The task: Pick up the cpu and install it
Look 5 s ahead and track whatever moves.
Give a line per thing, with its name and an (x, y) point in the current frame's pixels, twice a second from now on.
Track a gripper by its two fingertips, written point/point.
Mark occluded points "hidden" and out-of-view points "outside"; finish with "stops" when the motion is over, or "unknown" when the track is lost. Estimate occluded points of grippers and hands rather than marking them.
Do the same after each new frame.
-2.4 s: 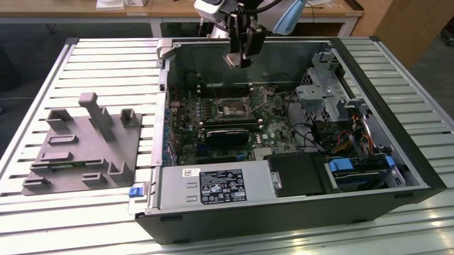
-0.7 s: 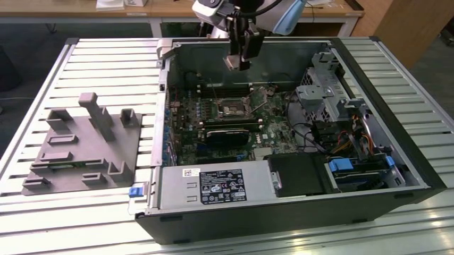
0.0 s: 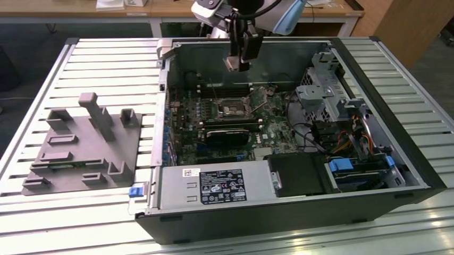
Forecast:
square silver CPU: (235, 63) (235, 64) (235, 64) (235, 64) (235, 65) (235, 65) (235, 66) (235, 66) (235, 68) (235, 71) (234, 73)
gripper: (242, 76)/(236, 64) (242, 77)/(235, 64) (242, 77)/(235, 65) (242, 78)/(235, 65) (242, 78)/(235, 65) (242, 79)/(235, 66) (242, 79)/(235, 66) (242, 80)/(235, 67) (242, 81)/(235, 68) (242, 84)/(235, 71) (241, 87)/(236, 74)

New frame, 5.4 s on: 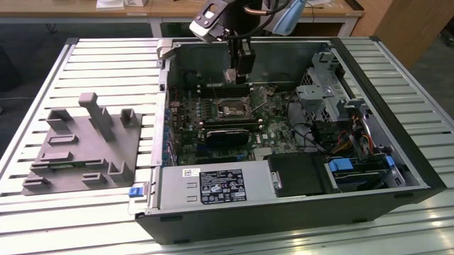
square silver CPU: (234, 75) (234, 77) (234, 80) (234, 82) (234, 85) (234, 87) (233, 90) (233, 93) (233, 95) stops
gripper: (240, 88)/(235, 75) (239, 89)/(235, 77) (239, 92)/(235, 79) (238, 95)/(235, 82) (238, 97)/(234, 85) (237, 100)/(234, 87) (237, 103)/(234, 90) (237, 105)/(234, 93) (237, 107)/(234, 94) stops

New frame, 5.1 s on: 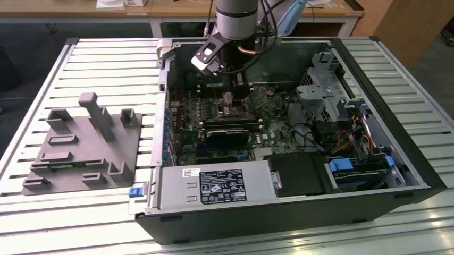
square silver CPU: (233, 98) (233, 99) (233, 101) (233, 103) (233, 104) (233, 106) stops

